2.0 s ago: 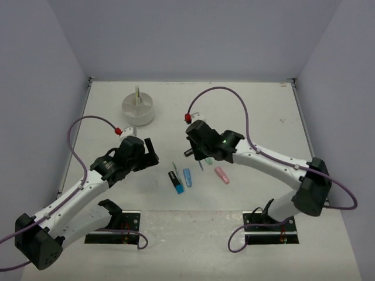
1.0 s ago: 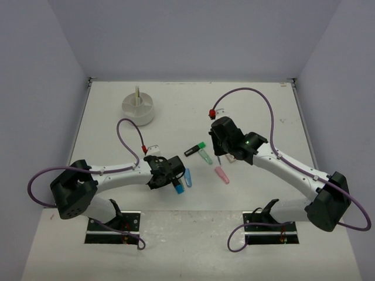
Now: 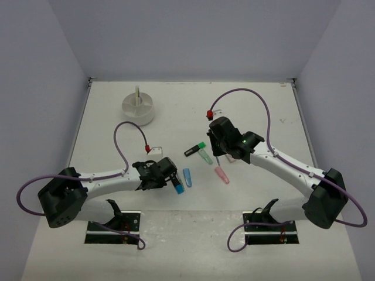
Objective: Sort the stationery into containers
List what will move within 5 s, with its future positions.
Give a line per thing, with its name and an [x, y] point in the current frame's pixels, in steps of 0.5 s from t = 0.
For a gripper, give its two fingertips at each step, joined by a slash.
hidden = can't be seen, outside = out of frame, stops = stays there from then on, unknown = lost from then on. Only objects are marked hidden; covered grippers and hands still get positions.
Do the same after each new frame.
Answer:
robot's left gripper: [158, 181]/[159, 181] [173, 193]/[174, 193] [171, 191]/[178, 195] [171, 186]/[186, 191] [171, 198]/[191, 188] [162, 195]/[171, 188] [168, 195]/[177, 188] [169, 198]/[178, 191] [171, 199]/[178, 193] [172, 197]/[178, 194] [171, 195]/[177, 196]

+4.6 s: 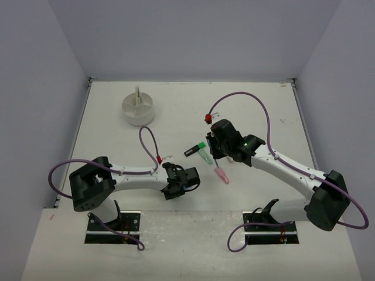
robot's left gripper: [171, 195]/[177, 193] [172, 194]/[178, 196] [162, 193]/[182, 198] [159, 199]/[180, 190] [165, 193]/[175, 186] [169, 196]/[177, 189] [172, 196]/[179, 190] [172, 196]/[177, 193] [167, 199]/[171, 196] [167, 198]/[170, 196] [146, 170]/[159, 162]

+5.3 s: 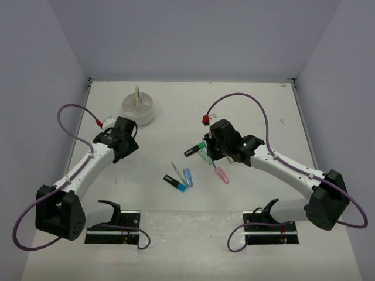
robot's left gripper: [118, 157]/[131, 149] [97, 163]/[110, 153] [95, 168]/[108, 159] [101, 177]/[110, 168] [108, 177]/[114, 171] [108, 172]/[113, 168] [91, 154]/[112, 148] [98, 147]/[119, 150] [100, 170]/[119, 177] [104, 174]/[115, 178] [107, 176]/[113, 178]

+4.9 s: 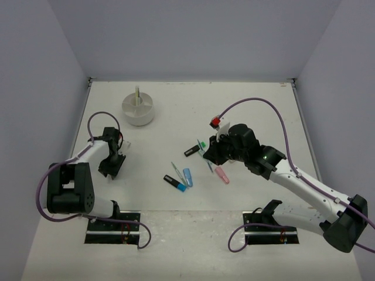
blue pen: [206, 156] [206, 155] [206, 155] [202, 155] [185, 159] [177, 157] [175, 152] [173, 147] [172, 145] [172, 142] [171, 140]
clear pen cap: [109, 180] [111, 178] hidden hidden [163, 128] [164, 128] [165, 127] [166, 127] [165, 126] stops
robot's left gripper: [107, 176]/[113, 178] [109, 178]/[110, 178] [122, 141]/[122, 141] [151, 118]/[151, 118] [162, 124]/[162, 124] [162, 123]/[162, 123] [163, 123]/[163, 123] [164, 122]/[164, 122] [165, 122]/[165, 122] [166, 124]/[166, 124] [167, 126]/[168, 128]
robot's right gripper: [204, 155]/[205, 154] [205, 154]/[206, 154] [206, 154]/[207, 153] [202, 154]/[203, 153] [183, 158]/[183, 157] [174, 150]/[175, 150] [172, 148]/[173, 148] [172, 148]/[173, 147] [172, 145]/[173, 145] [173, 143]/[174, 142] [169, 138]/[170, 137]

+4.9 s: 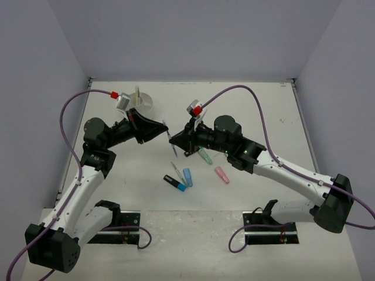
blue pen: [171, 140] [169, 138] [168, 137] [168, 139] [168, 139] [168, 138] [169, 137] [167, 131] [171, 129] [155, 105] [138, 86]
clear pen cap: [165, 124] [164, 122] [163, 122] [163, 124] [162, 124] [163, 123] [165, 122] hidden [170, 114] hidden hidden
robot's left gripper: [166, 126]/[167, 127] [167, 127]/[168, 129] [169, 131]/[169, 131] [166, 125]/[169, 138] [164, 119]/[168, 136] [166, 123]/[167, 125] [168, 122]/[168, 123] [172, 113]/[173, 114] [172, 114]/[173, 114] [152, 93]/[153, 93] [122, 62]/[123, 62]
robot's right gripper: [170, 139]/[171, 138] [168, 136]/[168, 135] [163, 140]/[166, 135] [161, 142]/[161, 141] [161, 143]/[161, 142] [161, 144]/[161, 143] [162, 139]/[162, 138] [159, 131]/[159, 130] [170, 131]/[170, 130] [171, 132]/[183, 116] [187, 140]/[202, 127]

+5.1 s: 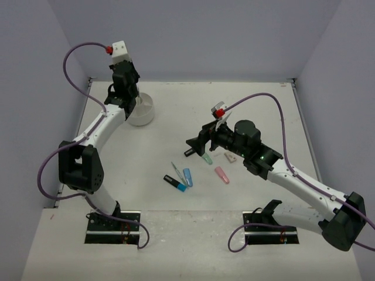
blue pen: [135, 83] [138, 95] stops
green pen: [179, 174] [179, 174] [179, 174] [179, 174] [179, 174] [179, 174] [179, 173] [237, 136] [253, 130] stops
robot's left gripper: [125, 64]/[126, 64] [130, 86]/[134, 85] [115, 87]/[135, 78] [114, 122]/[134, 114] [112, 140]/[134, 136] [112, 140]/[133, 136] [113, 141]/[134, 137] [169, 125]/[190, 128] [210, 144]/[229, 150] [215, 142]/[225, 147] [215, 150]/[217, 153]
robot's right gripper: [187, 141]/[202, 127] [187, 140]/[202, 126] [185, 139]/[201, 133] [183, 160]/[189, 157] [179, 171]/[184, 168] [179, 176]/[182, 174] [180, 176]/[180, 176] [237, 122]/[238, 122] [253, 132]/[254, 132] stops

